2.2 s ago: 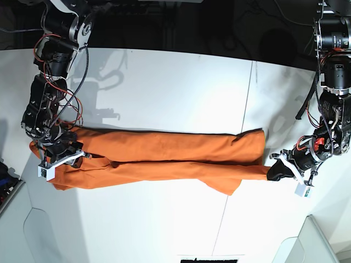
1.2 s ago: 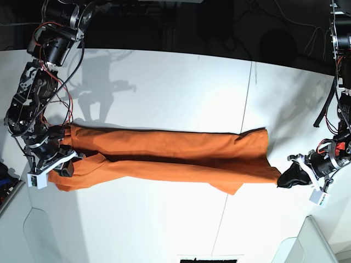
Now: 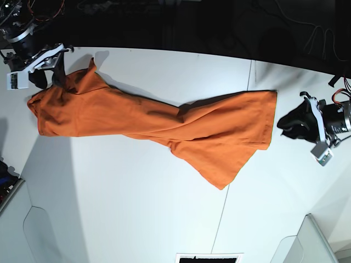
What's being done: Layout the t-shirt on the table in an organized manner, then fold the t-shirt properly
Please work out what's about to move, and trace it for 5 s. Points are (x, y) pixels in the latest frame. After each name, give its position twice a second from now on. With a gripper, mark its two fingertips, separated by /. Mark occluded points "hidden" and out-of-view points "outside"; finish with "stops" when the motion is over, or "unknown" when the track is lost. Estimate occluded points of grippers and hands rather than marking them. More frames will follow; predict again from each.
orange t-shirt: (157, 124) (157, 124) (158, 125) (167, 132) (180, 142) (180, 141) (182, 137) (183, 121) (185, 117) stops
robot's left gripper: (283, 138)/(276, 129) (213, 152)/(206, 141) (211, 169)/(203, 161) (237, 182)/(228, 179) (244, 185)/(235, 182) (243, 186)/(235, 182) (245, 184)/(236, 180) (254, 187)/(245, 183) (243, 212)/(234, 207) (180, 137)/(173, 124) (133, 79)/(128, 66)
robot's right gripper: (57, 91)/(42, 91) (62, 79)/(50, 76) (62, 86)/(62, 86) (59, 77)/(59, 77) (58, 90)/(46, 87) (94, 115)/(82, 111) (99, 91)/(99, 91) (100, 44)/(99, 45) (84, 78)/(68, 83) (54, 78)/(40, 79) (73, 81)/(61, 82)

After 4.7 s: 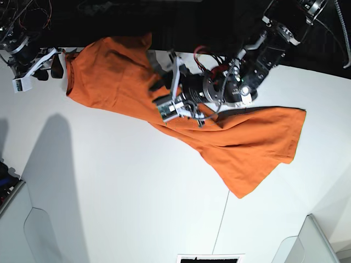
orange t-shirt: (185, 117) (186, 118) (188, 122) (189, 126) (189, 131) (189, 133) (188, 133) (183, 135) (171, 134) (166, 133) (166, 133)
robot's left gripper: (152, 102)/(147, 89) (132, 75)/(127, 62) (133, 69)/(132, 66) (139, 52)/(139, 51) (142, 73)/(140, 65) (108, 95)/(104, 79) (111, 88)/(110, 87) (132, 83)/(132, 81) (142, 62)/(142, 60) (135, 59)/(135, 52) (167, 123)/(159, 112)
robot's right gripper: (57, 81)/(45, 82) (74, 80)/(61, 81) (92, 78)/(86, 79) (79, 120)/(78, 121) (74, 154)/(72, 155) (74, 148)/(73, 148) (73, 150)/(71, 151) (59, 154)/(58, 155) (54, 186)/(36, 187) (77, 175)/(62, 172) (111, 160)/(95, 159)

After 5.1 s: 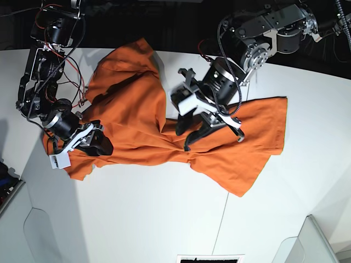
orange t-shirt: (166, 133) (166, 133) (165, 130) (166, 130) (168, 130) (178, 132) (185, 129) (192, 126) (192, 126) (177, 124) (161, 121)
robot's left gripper: (181, 138)/(172, 126) (258, 145)/(250, 139) (275, 148)/(268, 142) (262, 169)/(255, 162) (240, 188)/(235, 185) (261, 178)/(256, 176) (271, 184)/(266, 182) (194, 147)/(190, 142) (128, 81)/(125, 75) (106, 46)/(104, 40) (105, 49)/(102, 43)
robot's right gripper: (107, 158)/(98, 158) (102, 126)/(102, 126) (72, 125)/(72, 125) (86, 103)/(86, 103) (99, 92)/(98, 92) (108, 78)/(108, 78) (103, 74)/(103, 74) (83, 164)/(83, 164) (102, 173)/(102, 173) (84, 167)/(84, 167) (58, 165)/(58, 165)

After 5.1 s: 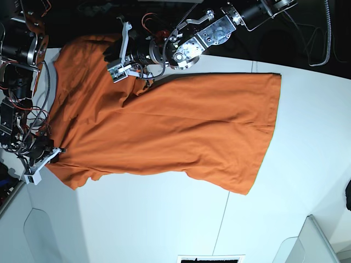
orange t-shirt: (158, 121) (156, 120) (154, 119) (159, 124) (164, 127) (164, 128) (163, 130) (161, 133) stops
robot's left gripper: (105, 48)/(103, 41) (94, 63)/(92, 56) (184, 169)/(179, 165) (223, 184)/(218, 183) (209, 200)/(204, 198) (229, 146)/(225, 142) (237, 121)/(233, 117) (220, 116)/(217, 111) (270, 128)/(264, 122) (296, 106)/(280, 97) (294, 98)/(279, 94)
robot's right gripper: (54, 165)/(54, 165) (59, 181)/(59, 181) (80, 131)/(80, 131) (77, 125)/(77, 125) (69, 143)/(69, 143) (87, 102)/(87, 102) (67, 98)/(67, 98) (56, 139)/(56, 139) (41, 123)/(41, 123) (44, 67)/(35, 66) (65, 67)/(56, 67)

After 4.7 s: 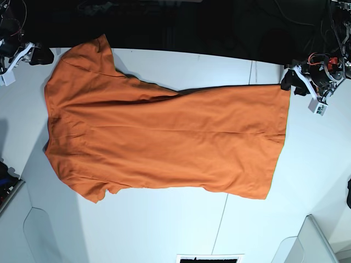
orange t-shirt: (161, 133) (161, 133) (161, 133) (156, 129) (155, 129) (155, 129) (153, 141) (152, 153) (152, 155) (152, 155) (152, 148)
robot's left gripper: (294, 98)/(278, 92) (295, 102)/(279, 98) (284, 102)/(283, 102) (292, 116)/(292, 116) (292, 93)/(275, 86) (265, 82)/(264, 82) (287, 124)/(286, 124) (269, 153)/(268, 153) (279, 149)/(272, 147) (273, 136)/(259, 133) (262, 130)/(261, 130)
robot's right gripper: (50, 65)/(40, 65) (77, 70)/(68, 69) (78, 69)/(77, 69) (55, 91)/(54, 91) (54, 93)/(52, 93) (54, 93)/(53, 93) (48, 118)/(47, 119) (39, 153)/(39, 153) (36, 151)/(27, 145) (48, 141)/(39, 135) (60, 135)/(59, 134)

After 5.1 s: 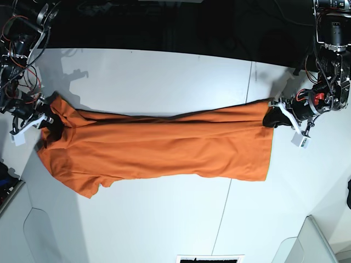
orange t-shirt: (152, 146) (144, 111) (144, 111) (144, 111) (144, 111) (146, 111) (149, 112) (147, 99) (146, 94) stops
robot's left gripper: (263, 125)/(262, 124) (258, 97)/(257, 96) (279, 111)/(272, 107) (292, 139)/(280, 131) (279, 151)/(267, 148) (254, 147)/(249, 145) (263, 144)/(262, 143) (271, 111)/(271, 111) (266, 92)/(261, 86) (269, 94)/(262, 86) (265, 91)/(257, 82)
robot's right gripper: (56, 131)/(55, 131) (40, 96)/(39, 95) (21, 105)/(13, 101) (6, 151)/outside (39, 153)/(30, 149) (53, 154)/(47, 151) (50, 161)/(50, 161) (33, 131)/(32, 132) (42, 112)/(29, 113) (43, 130)/(30, 131) (69, 90)/(69, 90)

